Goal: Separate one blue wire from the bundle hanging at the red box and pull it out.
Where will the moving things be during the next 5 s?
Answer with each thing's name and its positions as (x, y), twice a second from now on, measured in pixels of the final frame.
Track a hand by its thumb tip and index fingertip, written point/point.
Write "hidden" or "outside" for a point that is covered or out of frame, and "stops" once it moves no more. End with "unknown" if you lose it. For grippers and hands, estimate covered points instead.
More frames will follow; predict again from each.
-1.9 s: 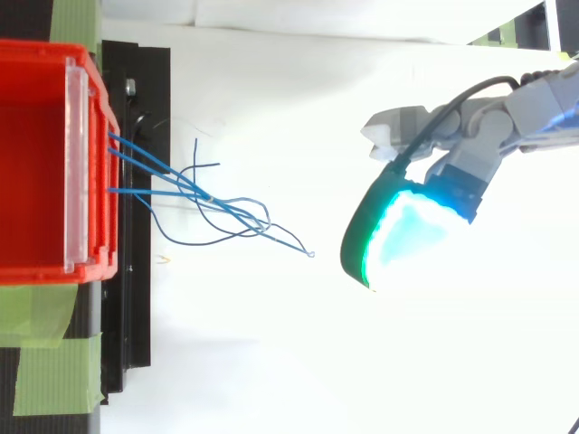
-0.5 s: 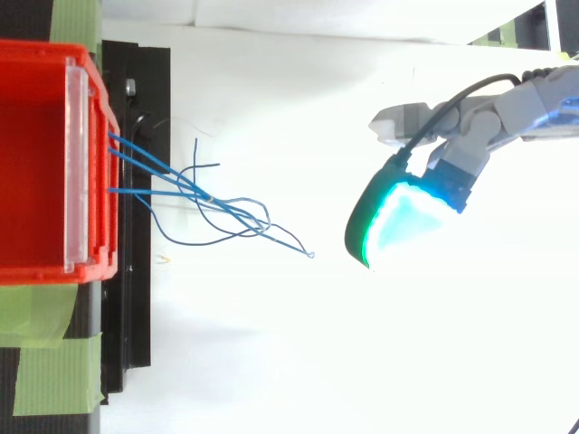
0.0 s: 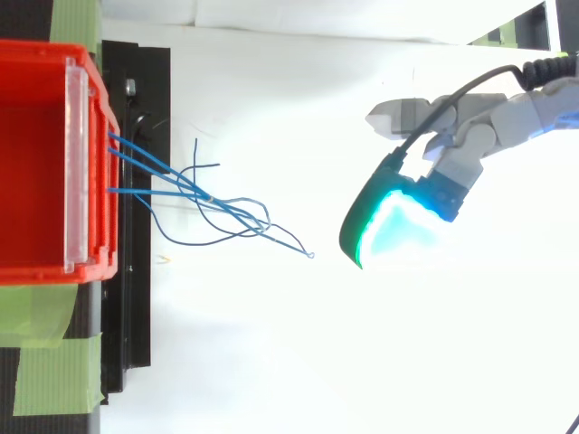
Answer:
robot hand: (577, 389)/(369, 262) (527, 337)/(376, 231) (472, 306)/(360, 202) (413, 274)/(334, 172) (336, 242)/(269, 144) (299, 241)/(230, 146) (262, 241)/(192, 148) (226, 265)/(168, 185) (224, 276)/(166, 197) (212, 276)/(169, 206) (208, 264)/(173, 207)

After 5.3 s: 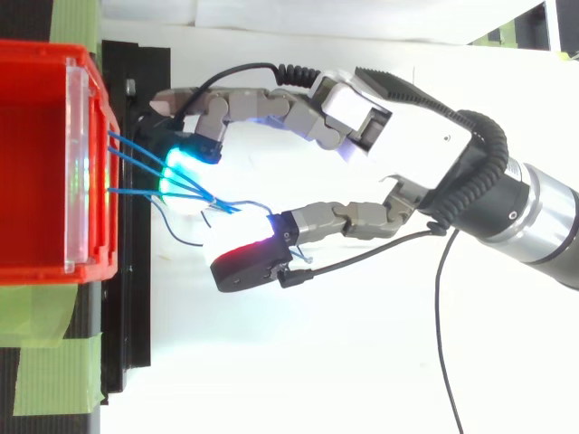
blue wire: (197, 214) (195, 217) (194, 221) (194, 228) (202, 249) (209, 263) (214, 266) (224, 267) (250, 264) (275, 254) (283, 244)
blue wire: (218, 203) (217, 204) (216, 206) (215, 211) (216, 224) (219, 231) (222, 227) (221, 226) (229, 224) (249, 212) (259, 203)
blue wire: (193, 193) (193, 193) (192, 194) (193, 197) (197, 205) (202, 212) (204, 214) (202, 215) (212, 219) (235, 215) (247, 211)
robot hand: (206, 258)/(175, 208) (209, 250)/(175, 201) (206, 244)/(178, 207) (207, 243)/(181, 219) (219, 265)/(188, 253) (233, 273)/(199, 276) (240, 261)/(205, 280) (234, 256)/(202, 282) (238, 261)/(208, 287) (254, 269)/(223, 288) (267, 275)/(237, 285)

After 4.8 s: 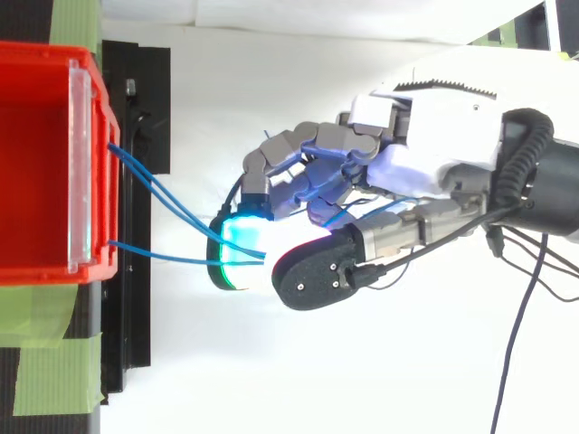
blue wire: (282, 245) (283, 243) (291, 234) (295, 224) (293, 216) (295, 197) (298, 187) (298, 174) (297, 162) (305, 154) (309, 146)
blue wire: (259, 203) (259, 203) (270, 193) (273, 178) (272, 171) (273, 153) (278, 146) (280, 134) (282, 121) (296, 119) (302, 115)
blue wire: (246, 212) (248, 210) (258, 203) (263, 191) (261, 188) (262, 168) (266, 167) (267, 154) (267, 138) (276, 124) (281, 112)
robot hand: (268, 276)/(235, 287) (267, 274)/(239, 284) (281, 266)/(250, 272) (284, 265)/(257, 258) (283, 258)/(258, 245) (295, 258)/(267, 230) (302, 247)/(273, 222) (301, 223)/(272, 203) (299, 196)/(270, 182) (307, 185)/(278, 169) (311, 180)/(282, 160)

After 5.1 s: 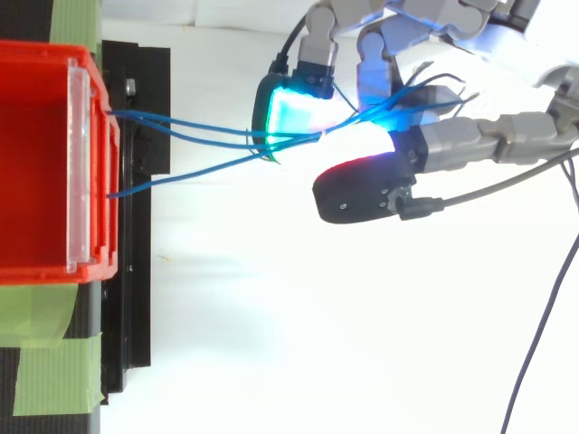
blue wire: (300, 114) (293, 117) (297, 116) (302, 115) (301, 117) (303, 120) (310, 122) (307, 117) (308, 115) (309, 113) (309, 119)
blue wire: (280, 111) (276, 112) (279, 112) (282, 111) (282, 112) (285, 115) (292, 116) (289, 113) (290, 110) (292, 107) (295, 106)
robot hand: (310, 180)/(282, 159) (314, 189)/(283, 160) (321, 181)/(285, 161) (313, 182)/(291, 162) (318, 186)/(293, 163) (322, 190)/(296, 164) (317, 194)/(301, 166) (319, 199)/(298, 164) (318, 188)/(296, 163) (317, 182)/(295, 163) (321, 206)/(298, 164)

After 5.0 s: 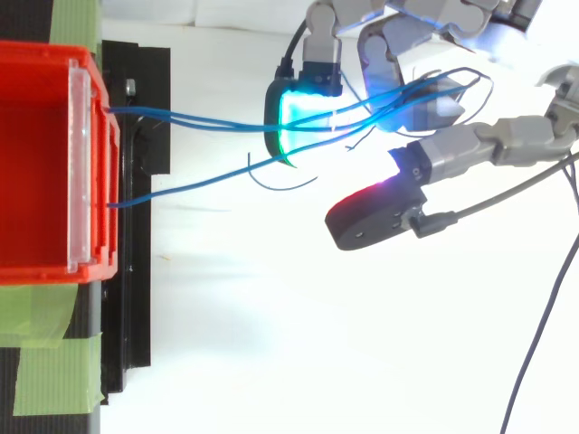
blue wire: (313, 145) (313, 145) (314, 137) (314, 117) (313, 111) (307, 112) (297, 117) (294, 121) (295, 125) stops
blue wire: (309, 119) (307, 115) (311, 110) (314, 87) (311, 76) (302, 66) (284, 71) (280, 80) (282, 86) (291, 86) (291, 90)
blue wire: (295, 106) (294, 104) (300, 97) (307, 76) (305, 65) (297, 55) (288, 62) (284, 66) (286, 71) (290, 72) (290, 75)
robot hand: (321, 208)/(299, 164) (323, 167)/(295, 162) (322, 150)/(296, 146) (325, 113)/(299, 107) (324, 92)/(302, 84) (318, 90)/(304, 72) (321, 107)/(305, 87) (325, 115)/(307, 96) (326, 132)/(302, 98) (328, 136)/(302, 101) (336, 140)/(298, 106)

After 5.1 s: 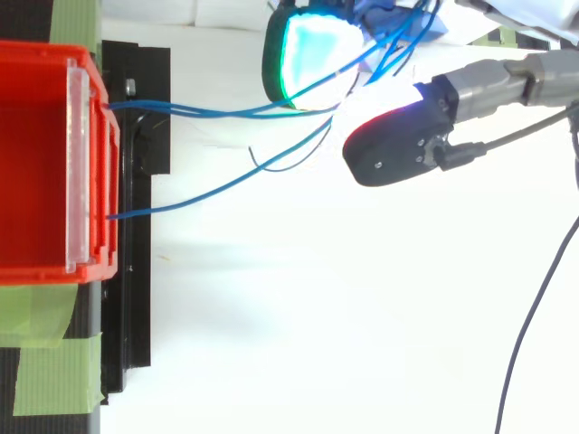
blue wire: (299, 125) (299, 126) (301, 125) (305, 127) (304, 132) (266, 172) (208, 237) (171, 302) (170, 284) (167, 293) (166, 288)
blue wire: (291, 90) (284, 85) (288, 87) (292, 88) (292, 100) (283, 122) (273, 142) (288, 122) (317, 89) (322, 100) (323, 123)
blue wire: (290, 75) (289, 78) (293, 79) (297, 82) (297, 91) (291, 114) (285, 132) (307, 105) (307, 78) (206, 84) (212, 111)
robot hand: (337, 141)/(297, 108) (349, 155)/(298, 109) (346, 141)/(298, 111) (334, 113)/(301, 114) (330, 117)/(303, 117) (330, 132)/(307, 130) (334, 143)/(317, 139) (357, 105)/(346, 106) (402, 55)/(383, 57) (405, 76)/(385, 77) (403, 112)/(386, 112)

